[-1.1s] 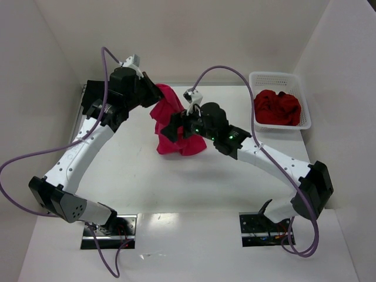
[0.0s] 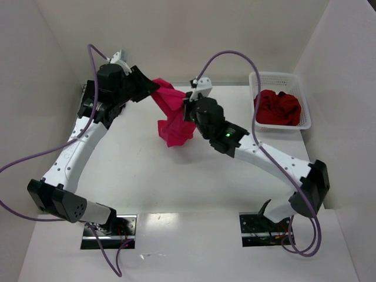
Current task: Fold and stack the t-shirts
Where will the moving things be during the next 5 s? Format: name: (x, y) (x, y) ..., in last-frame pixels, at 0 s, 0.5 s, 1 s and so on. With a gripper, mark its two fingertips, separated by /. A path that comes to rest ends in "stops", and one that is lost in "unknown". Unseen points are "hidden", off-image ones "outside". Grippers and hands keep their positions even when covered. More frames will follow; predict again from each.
pink t-shirt: (175, 114) (198, 116) (195, 97) (198, 96) (203, 95) (209, 94) (211, 92) (212, 90) (214, 90) (213, 90) (200, 103)
robot's left gripper: (153, 88)/(158, 85) (144, 103)/(161, 102) (162, 122)/(174, 128) (171, 123)/(180, 131) (188, 134)/(193, 143) (189, 140)/(193, 148) (193, 146)/(198, 153) (189, 137)/(198, 144) (192, 136)/(198, 141) (194, 140)/(194, 140) (154, 97)/(154, 97)
robot's right gripper: (183, 101)/(183, 101) (196, 91)/(196, 91) (207, 59)/(207, 59) (205, 62)/(205, 62) (210, 55)/(210, 55) (219, 53)/(219, 53) (219, 52)/(219, 52) (222, 51)/(222, 51) (224, 49)/(224, 49) (225, 54)/(225, 54) (229, 86)/(229, 86)

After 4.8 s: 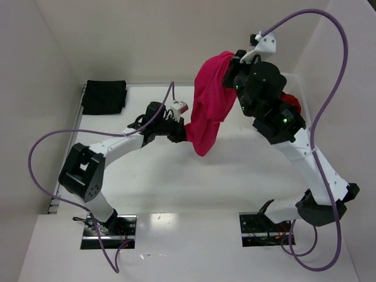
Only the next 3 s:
pink t-shirt: (212, 100) (185, 106) (180, 116) (183, 130) (186, 133) (190, 134) (193, 135)
robot's left gripper: (190, 138)/(190, 138) (147, 85)/(147, 85) (136, 86)/(136, 86) (139, 102)/(139, 102) (111, 79)/(111, 79) (119, 86)/(119, 86) (136, 122)/(136, 122)
robot's right gripper: (225, 60)/(225, 60) (225, 90)/(226, 90) (216, 104)/(218, 105) (218, 125)/(218, 125) (264, 65)/(264, 65) (243, 93)/(243, 93) (230, 125)/(230, 125)

